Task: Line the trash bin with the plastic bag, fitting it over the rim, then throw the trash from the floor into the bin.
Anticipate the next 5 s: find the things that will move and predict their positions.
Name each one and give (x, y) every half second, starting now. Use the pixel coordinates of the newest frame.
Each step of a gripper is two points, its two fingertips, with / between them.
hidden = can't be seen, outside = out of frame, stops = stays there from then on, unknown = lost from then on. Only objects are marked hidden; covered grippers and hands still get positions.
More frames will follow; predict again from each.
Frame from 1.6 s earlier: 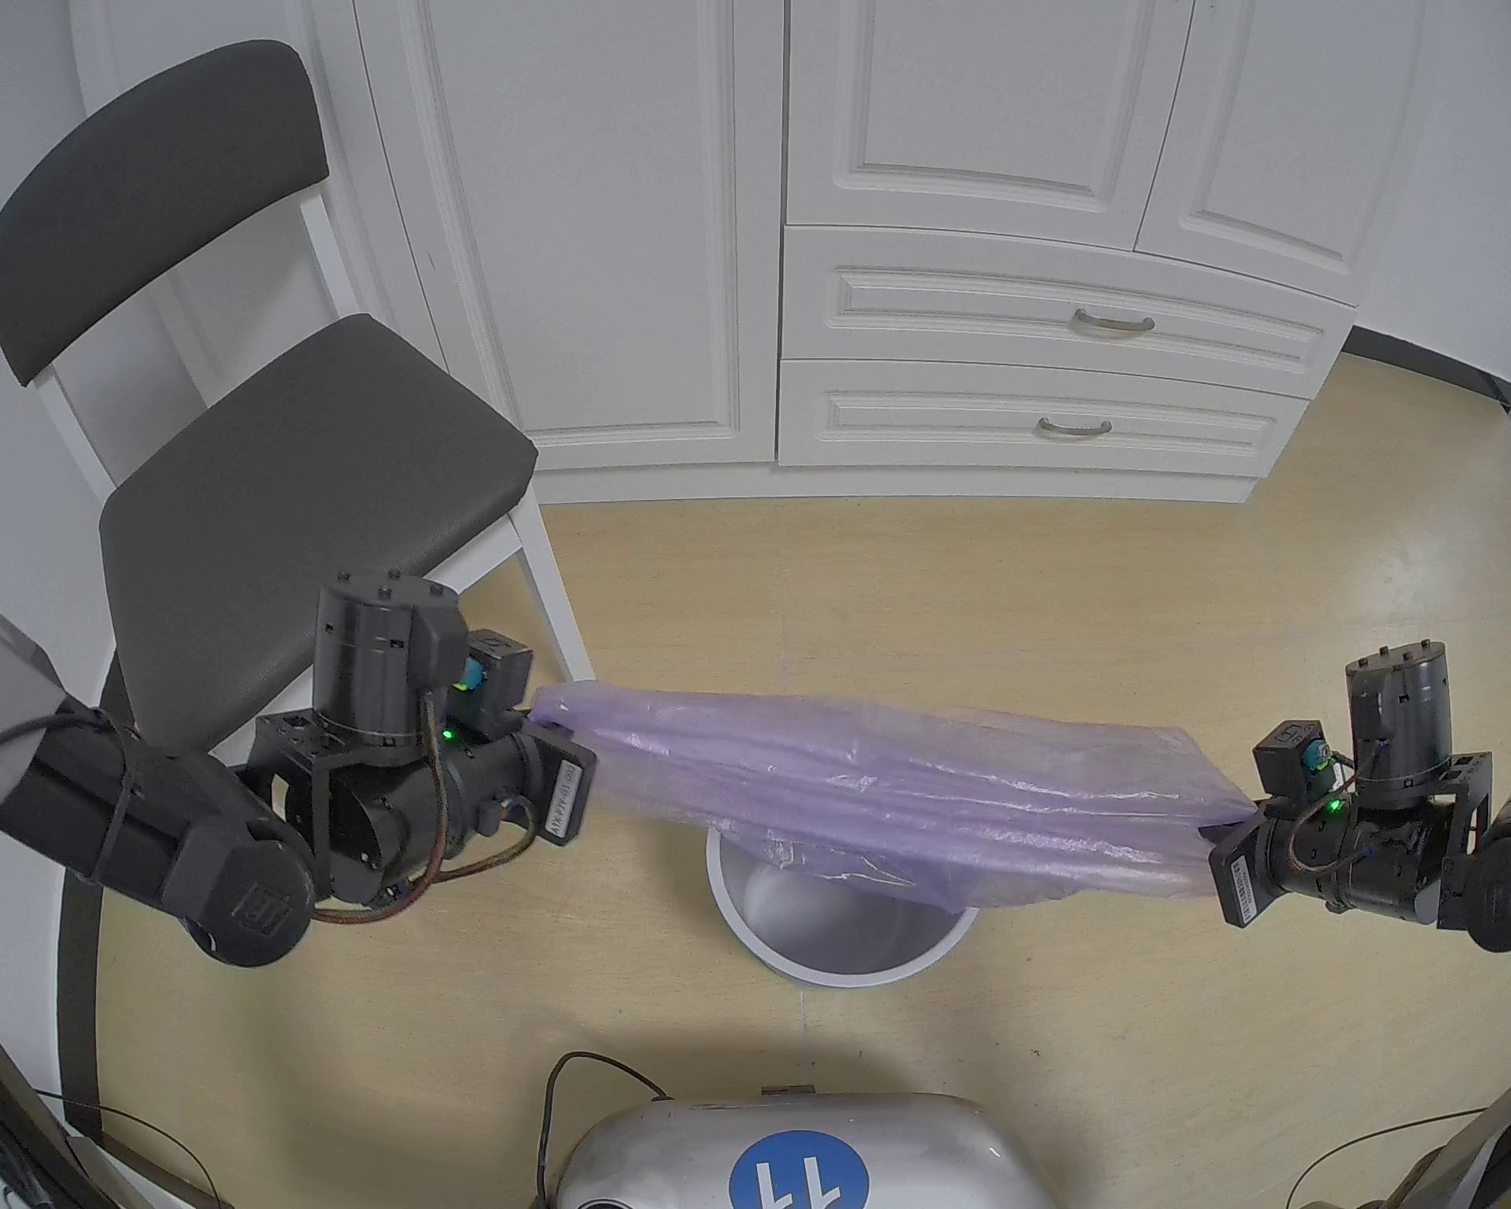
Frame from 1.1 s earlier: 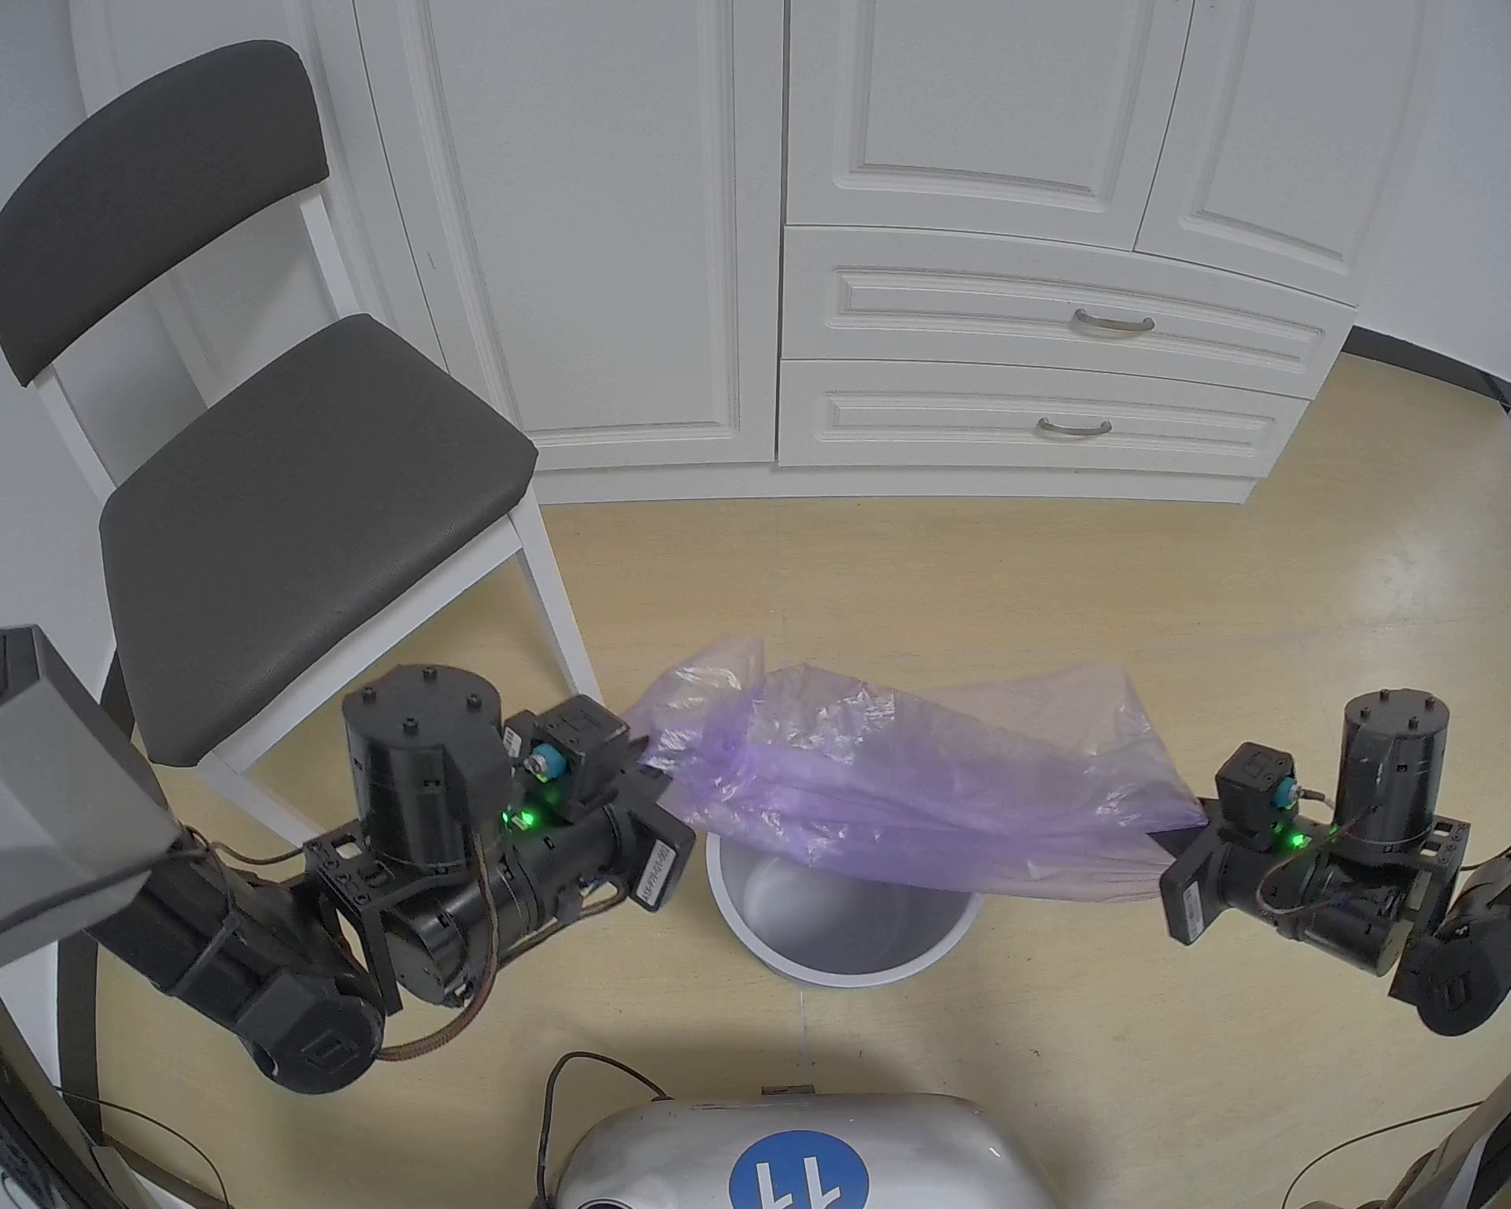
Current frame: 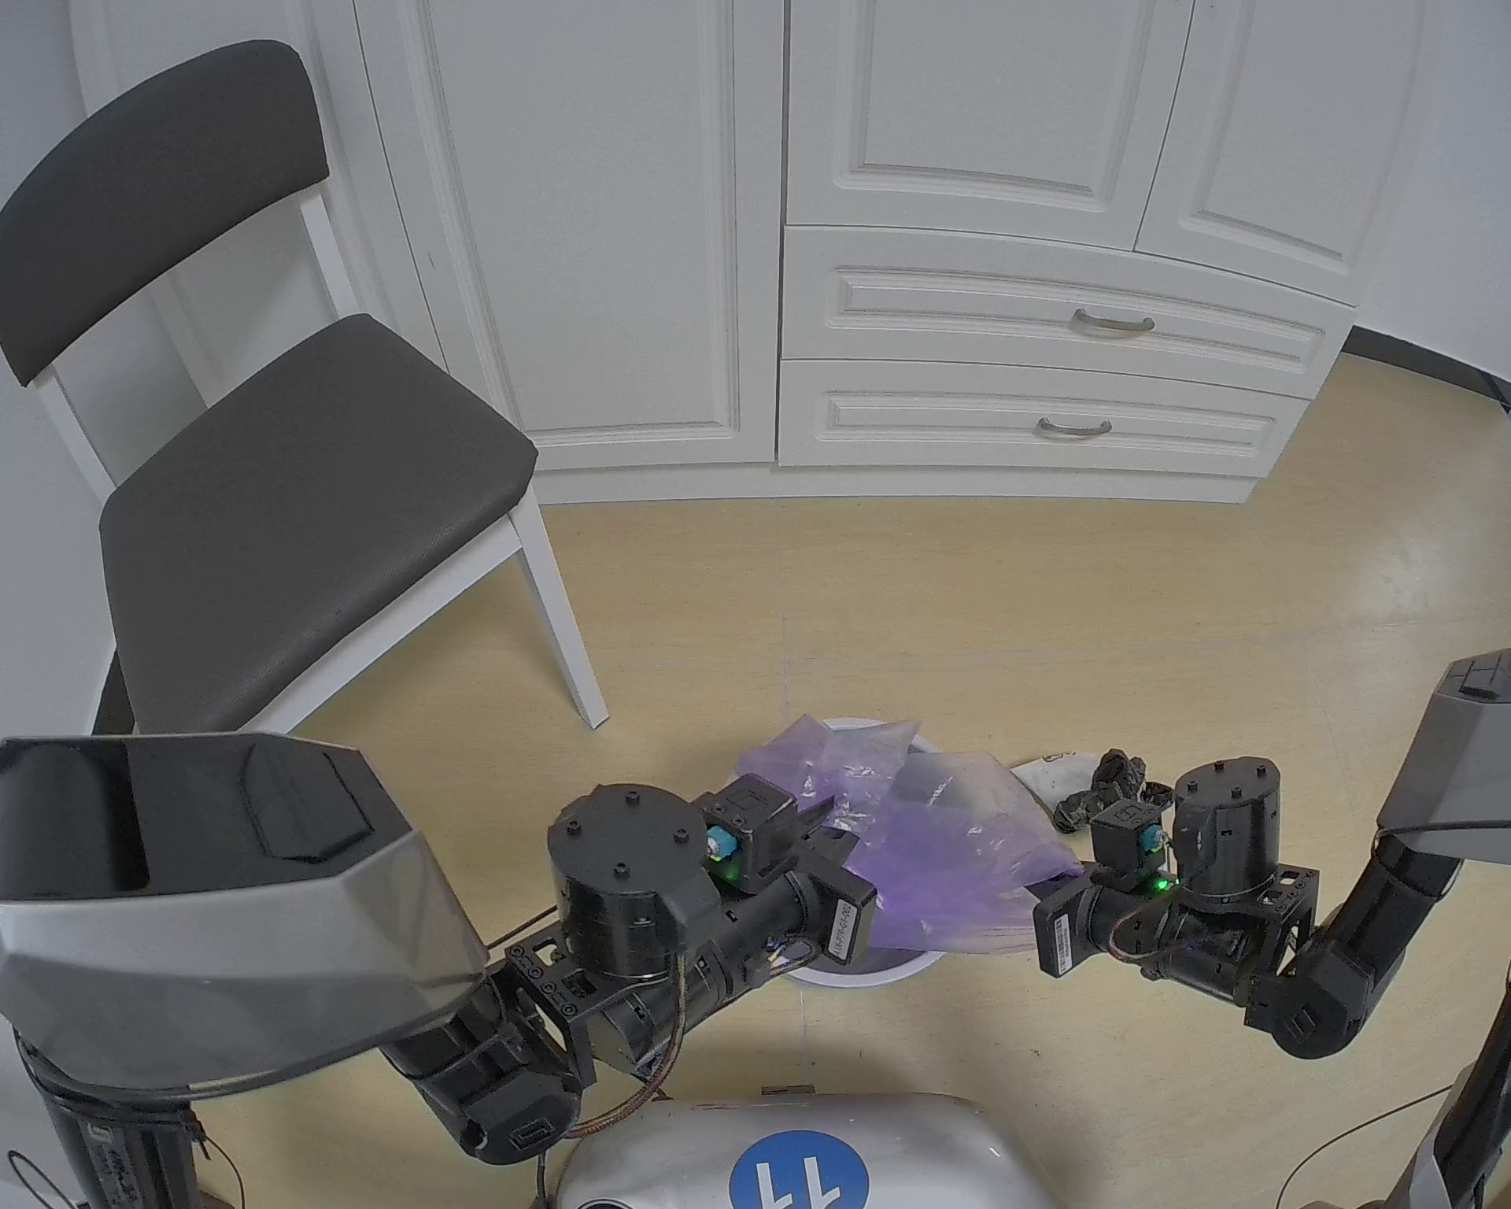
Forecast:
purple plastic bag: (909, 845) (909, 853) (904, 858) (884, 845) (878, 829) (874, 841) (886, 842) (857, 834) (843, 826) (848, 845) (847, 883)
robot's left gripper: (861, 804)/(868, 808) (869, 833)/(877, 836) (860, 836)/(866, 839) (857, 827)/(864, 830) (866, 784)/(873, 786) (878, 815)/(885, 817) (774, 793)/(780, 794) (642, 780)/(648, 782) (597, 779)/(603, 780) (603, 818)/(608, 820) (595, 894)/(600, 898)
robot's right gripper: (1022, 871)/(1028, 868) (1041, 865)/(1046, 862) (1031, 873)/(1036, 870) (1002, 860)/(1008, 857) (995, 841)/(1001, 839) (965, 856)/(971, 854) (1053, 839)/(1059, 836) (1095, 839)/(1099, 836) (1106, 845)/(1111, 842) (1108, 866)/(1113, 863) (1115, 911)/(1118, 906)

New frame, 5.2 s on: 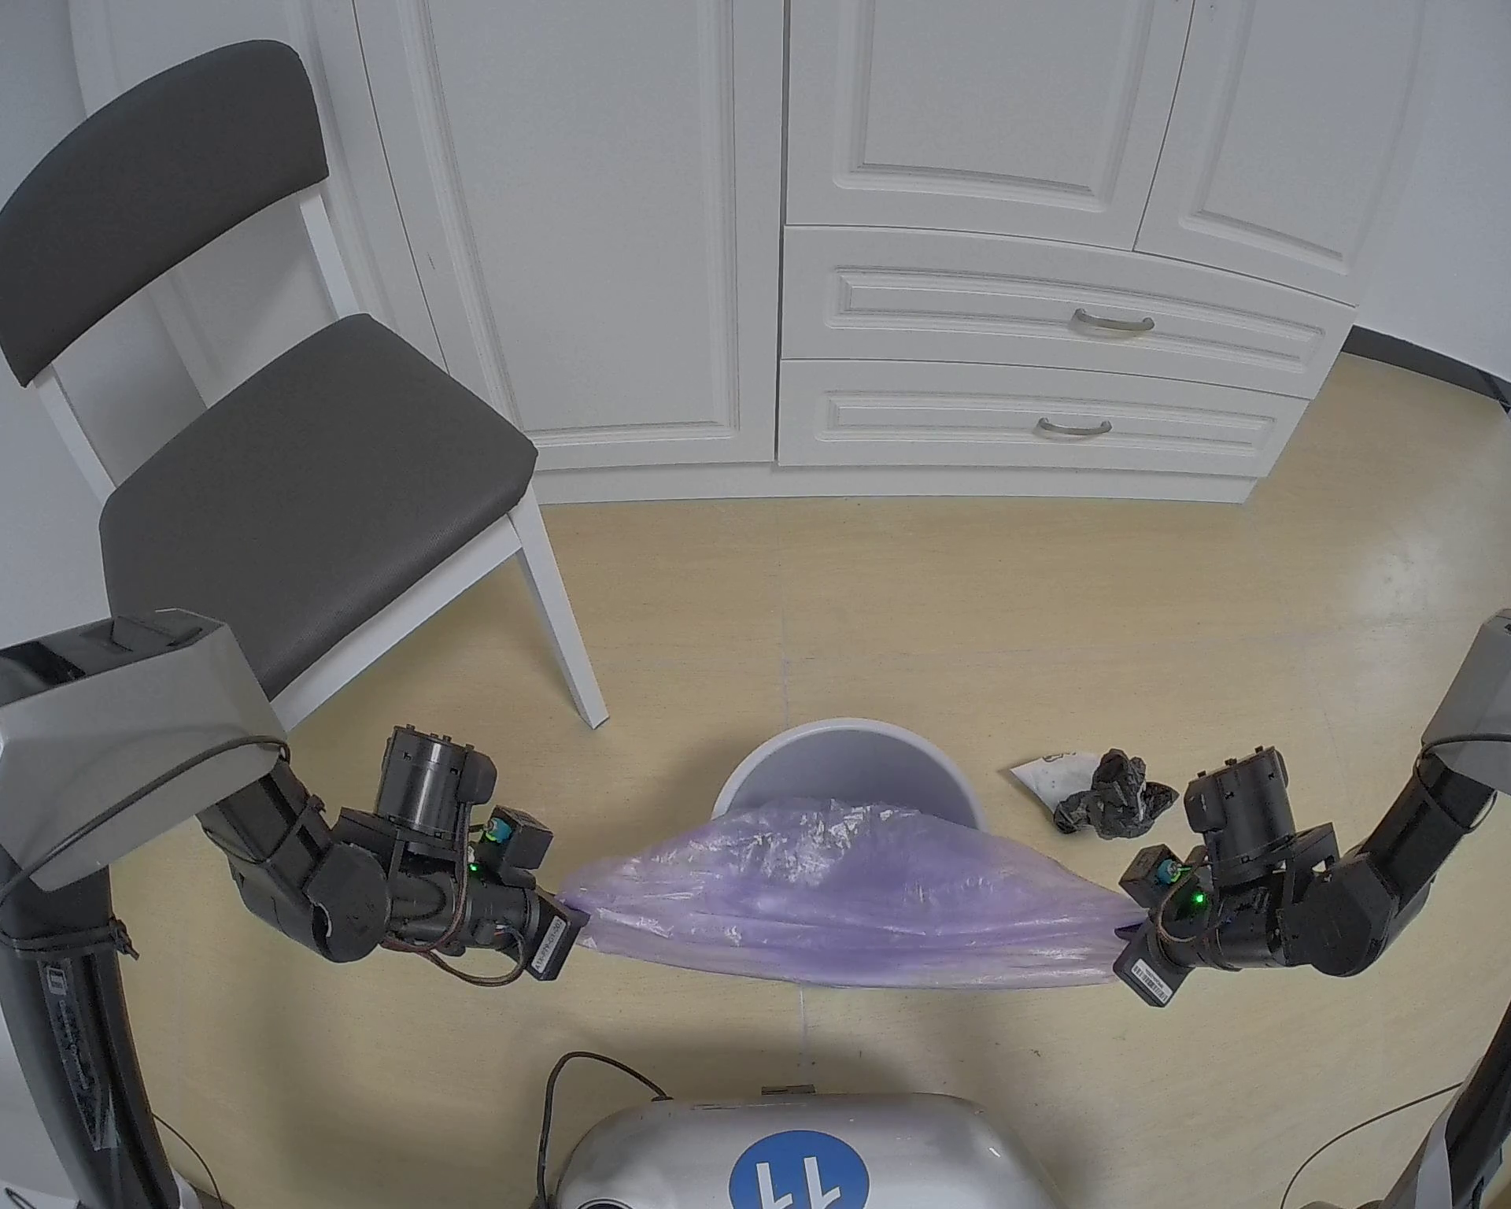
purple plastic bag: (845, 900) (838, 911) (841, 913) (844, 918) (838, 908) (829, 877) (826, 870) (840, 887) (856, 904) (848, 908) (832, 901)
robot's left gripper: (582, 917)/(586, 921) (592, 925)/(596, 929) (611, 917)/(616, 920) (565, 941)/(569, 945) (593, 939)/(597, 943) (612, 888)/(617, 891) (587, 865)/(592, 867) (553, 931)/(558, 935) (551, 941)/(555, 945) (572, 967)/(576, 972) (620, 918)/(625, 922)
robot's right gripper: (1123, 930)/(1127, 925) (1112, 959)/(1116, 954) (1094, 965)/(1097, 960) (1129, 982)/(1132, 977) (1100, 990)/(1104, 985) (1073, 870)/(1078, 866) (1078, 818)/(1083, 815) (1141, 926)/(1145, 921) (1161, 917)/(1164, 912) (1118, 930)/(1121, 926) (1073, 925)/(1077, 920)

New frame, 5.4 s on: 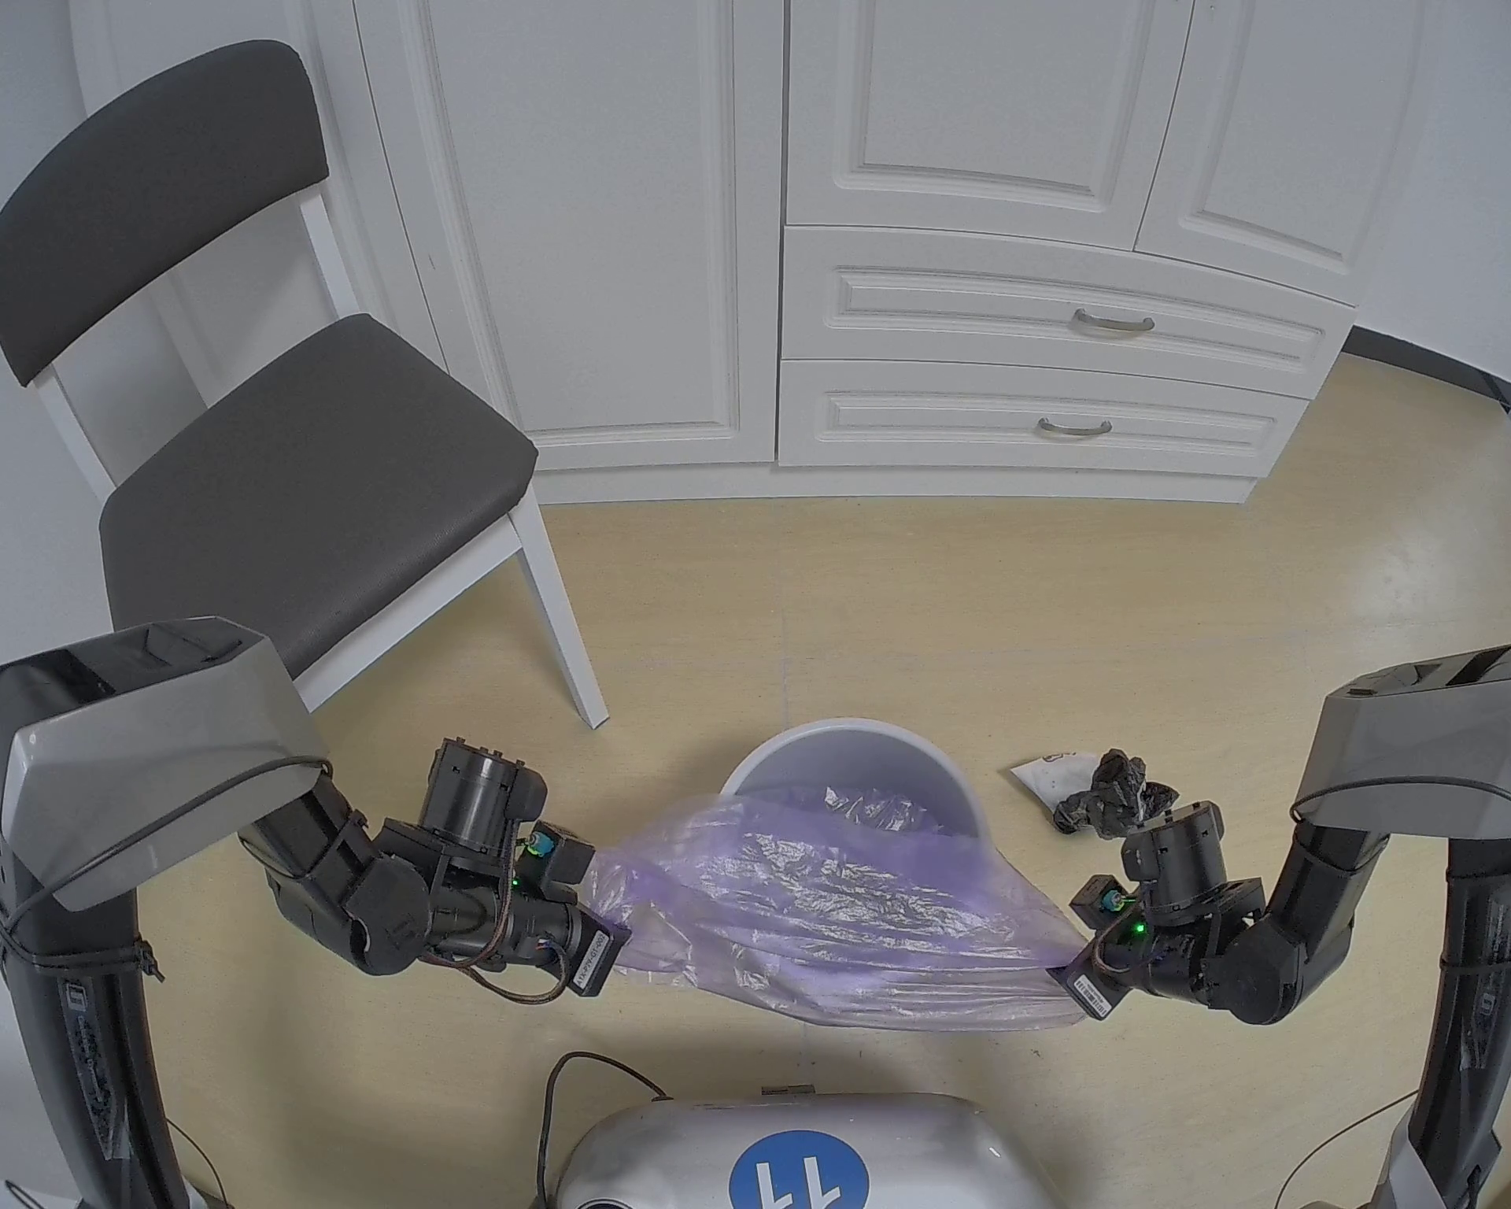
purple plastic bag: (836, 914) (844, 912) (835, 907) (822, 902) (826, 907) (838, 887) (851, 843) (859, 823) stops
robot's left gripper: (622, 937)/(626, 941) (630, 925)/(635, 929) (637, 914)/(642, 918) (614, 889)/(670, 922) (596, 880)/(687, 936) (593, 881)/(683, 939) (610, 822)/(705, 883) (631, 784)/(733, 839) (666, 771)/(780, 823) (708, 790)/(835, 828) (659, 764)/(782, 770)
robot's right gripper: (1057, 965)/(1105, 913) (1034, 977)/(1086, 886) (1021, 948)/(1071, 850) (911, 979)/(999, 879) (891, 963)/(981, 872) (943, 840)/(948, 837) (940, 662)/(945, 661) (901, 657)/(965, 660) (876, 683)/(991, 677) (951, 743)/(1066, 743) (1039, 713)/(1145, 714)

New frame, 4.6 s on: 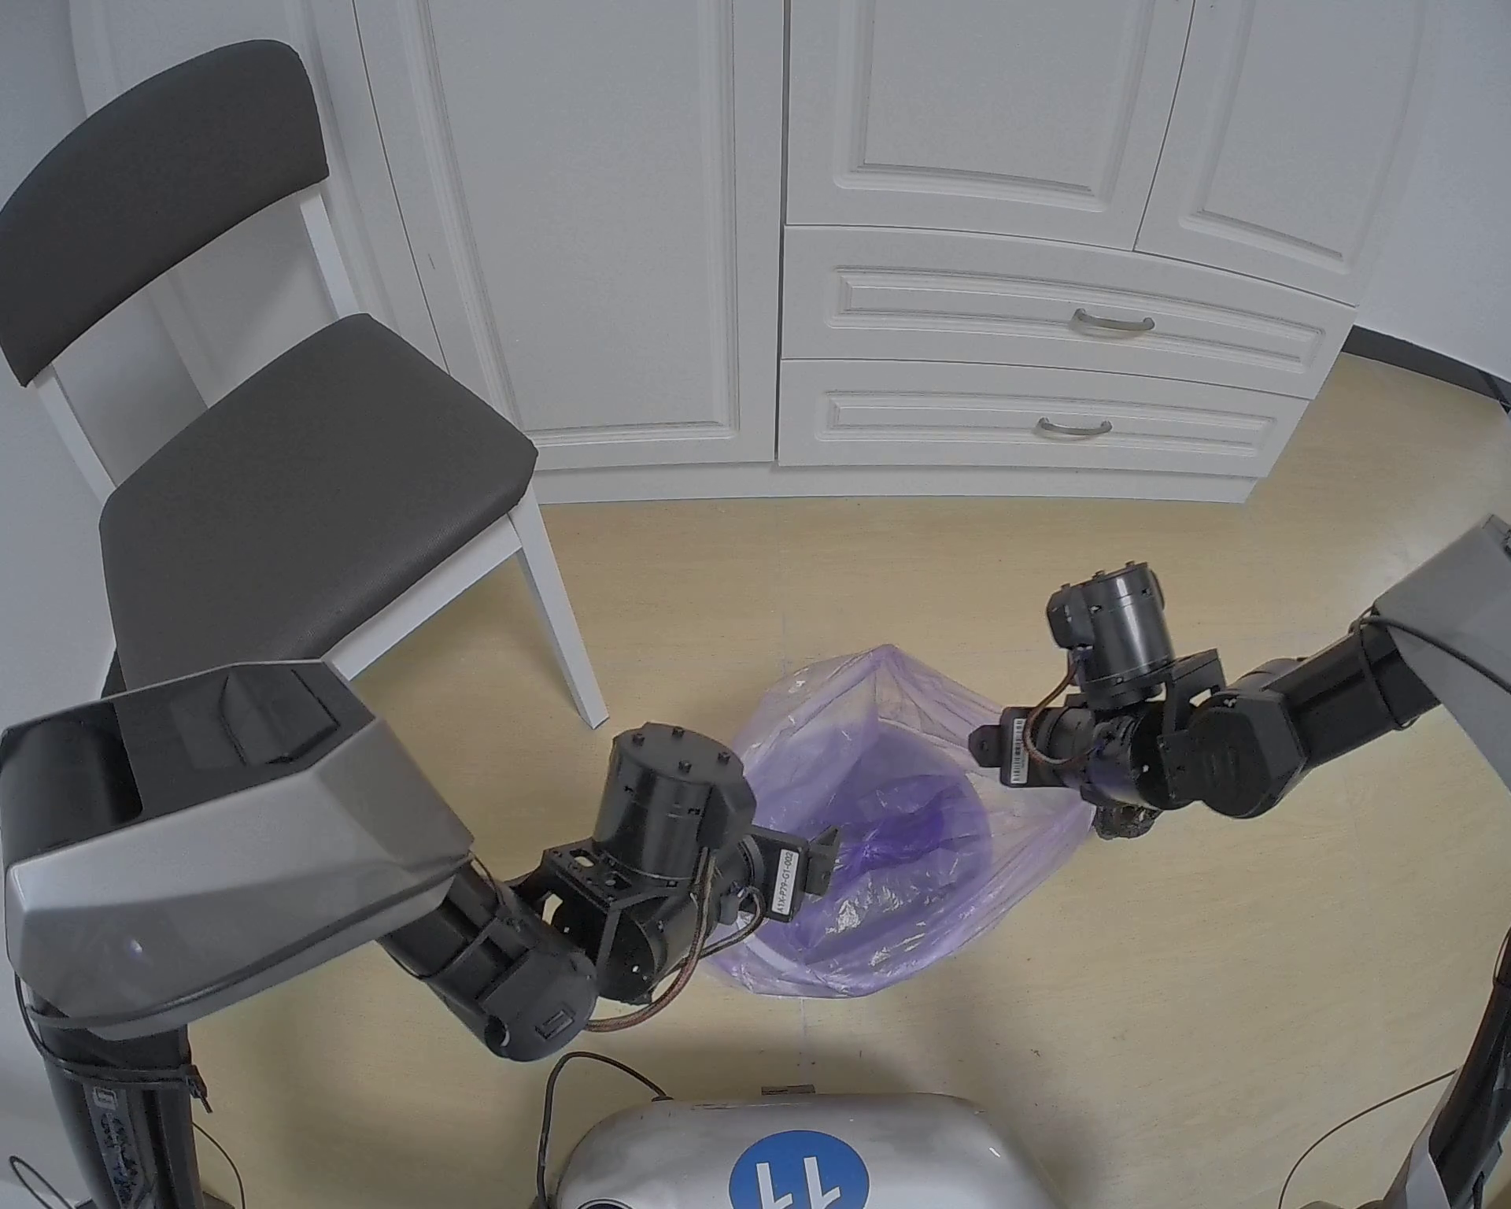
purple plastic bag: (874, 826) (865, 829) (857, 830) (852, 828) (849, 832) (852, 844) (855, 857) (855, 865) (850, 865) (839, 851) (832, 806)
white round trash bin: (845, 852) (845, 852) (845, 852) (845, 852) (845, 852) (845, 852) (845, 852) (845, 852) (846, 852) (849, 840) (842, 801)
robot's left gripper: (703, 807)/(830, 839) (647, 764)/(766, 768) (623, 747)/(737, 743) (598, 733)/(706, 721) (592, 734)/(695, 719) (578, 788)/(682, 791) (564, 811)/(669, 830) (555, 777)/(665, 795) (561, 766)/(675, 785) (572, 760)/(687, 780) (573, 756)/(688, 775)
robot's right gripper: (982, 742)/(1095, 741) (1040, 720)/(1144, 719) (1012, 754)/(1117, 747) (1018, 751)/(1118, 746) (1016, 735)/(1110, 742) (1027, 797)/(1120, 792) (1069, 884)/(1157, 836) (1060, 876)/(1151, 824) (1004, 994)/(1087, 918) (896, 990)/(994, 941) (898, 925)/(999, 895)

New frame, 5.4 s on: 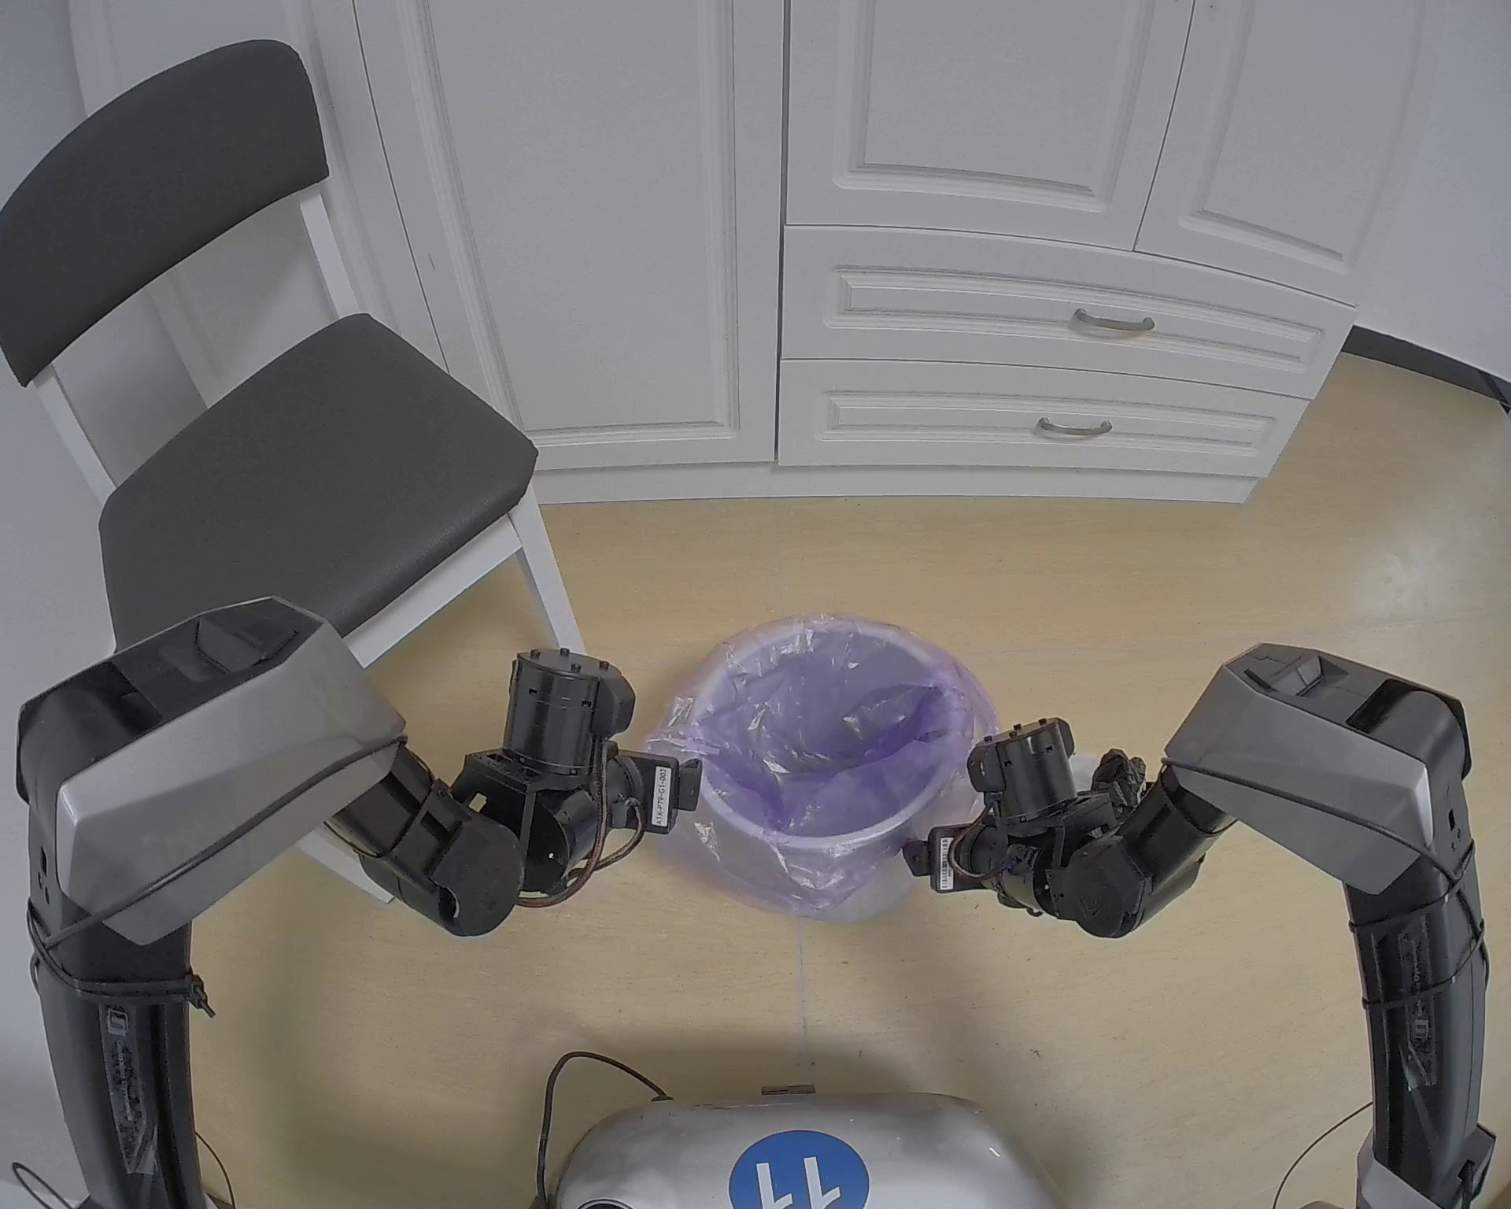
purple plastic bag: (824, 763) (836, 772) (838, 775) (841, 777) (847, 782) (855, 782) (864, 782) (889, 786) (873, 796) (871, 808) (868, 808)
robot's left gripper: (579, 753)/(693, 771) (590, 753)/(704, 771) (595, 758)/(708, 774) (569, 758)/(677, 767) (595, 800)/(697, 806) (605, 822)/(702, 818) (596, 815)/(695, 811) (588, 772)/(694, 772) (588, 763)/(695, 762) (620, 765)/(734, 770) (701, 833)/(822, 857)
robot's right gripper: (911, 849)/(1010, 837) (915, 880)/(1013, 862) (931, 892)/(1027, 875) (943, 892)/(1039, 880) (947, 895)/(1043, 884) (998, 887)/(1092, 864) (1011, 897)/(1107, 865) (1080, 860)/(1170, 817) (989, 961)/(1075, 902) (935, 1006)/(1004, 921) (962, 1029)/(1028, 942)

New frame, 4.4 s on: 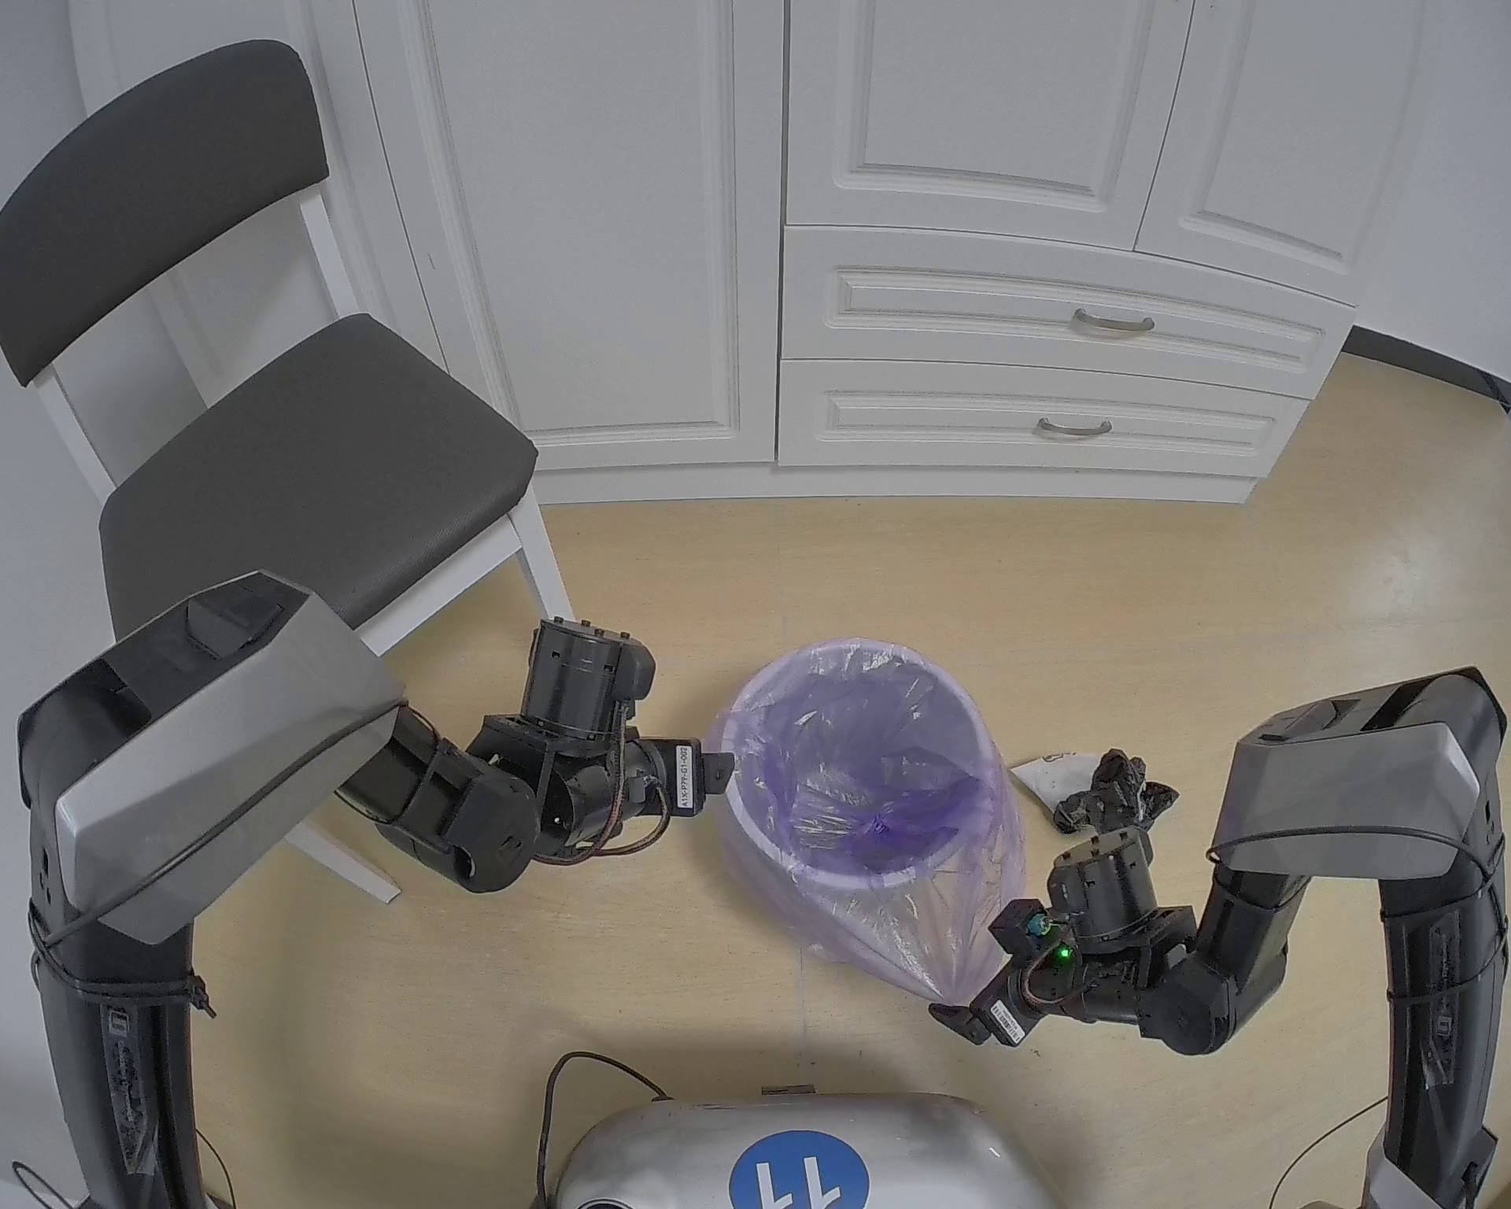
robot's left gripper: (612, 763)/(725, 766) (678, 809)/(797, 825) (739, 866)/(864, 901) (644, 767)/(757, 769) (609, 777)/(715, 774) (603, 777)/(706, 768) (621, 798)/(717, 788) (579, 761)/(682, 751) (667, 759)/(778, 751) (640, 768)/(749, 767) (605, 761)/(715, 758)
robot's right gripper: (939, 1008)/(1012, 929) (959, 1033)/(1023, 945) (996, 1017)/(1063, 930) (1063, 860)/(1143, 813) (1066, 854)/(1146, 814) (1046, 854)/(1128, 822) (1022, 863)/(1104, 833) stops

